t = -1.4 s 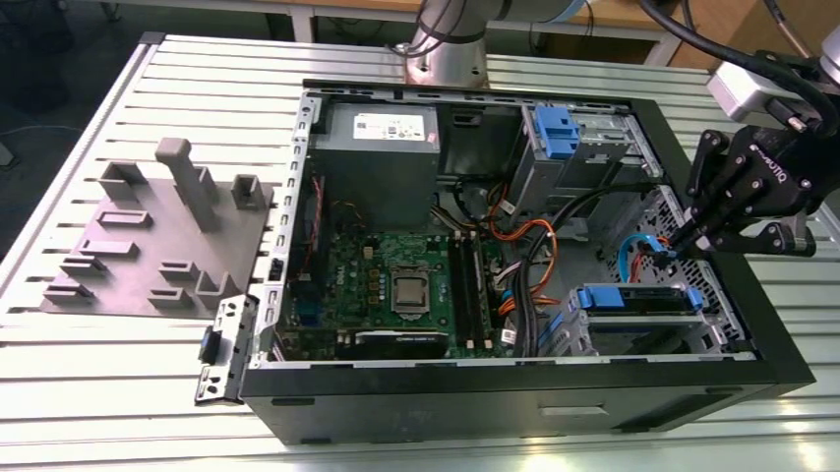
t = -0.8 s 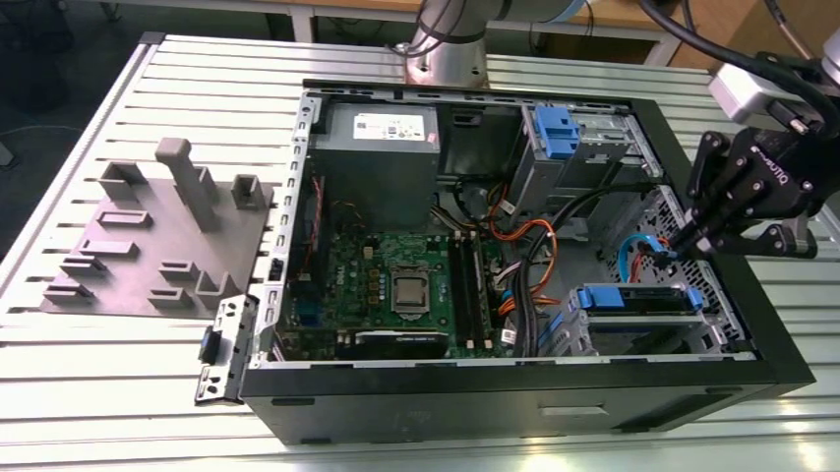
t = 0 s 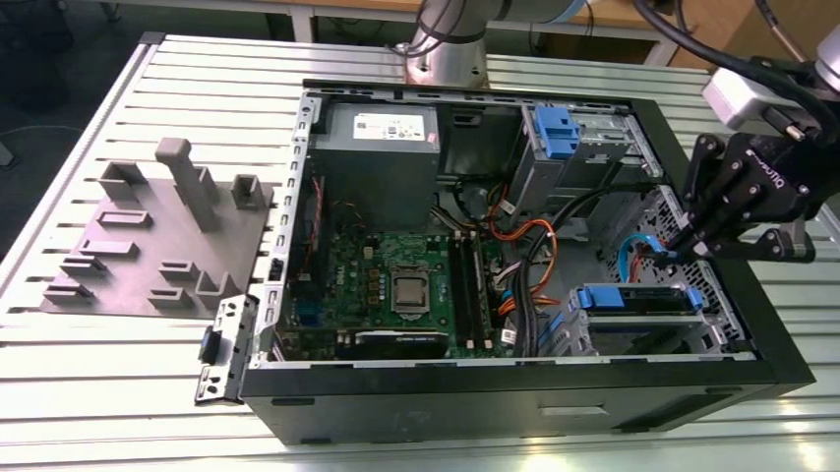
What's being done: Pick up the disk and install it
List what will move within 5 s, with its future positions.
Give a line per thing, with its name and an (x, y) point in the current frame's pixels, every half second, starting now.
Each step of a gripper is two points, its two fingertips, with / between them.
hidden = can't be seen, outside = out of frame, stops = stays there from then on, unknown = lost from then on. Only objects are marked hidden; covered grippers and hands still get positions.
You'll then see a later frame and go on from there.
gripper: (678, 252)/(681, 257) (679, 256)/(682, 262) (681, 262)/(684, 268) (680, 263)/(683, 269) (680, 263)/(683, 269) (680, 264)/(683, 271) (681, 268)/(684, 275) (680, 271)/(683, 277) (675, 271)/(679, 278) stops

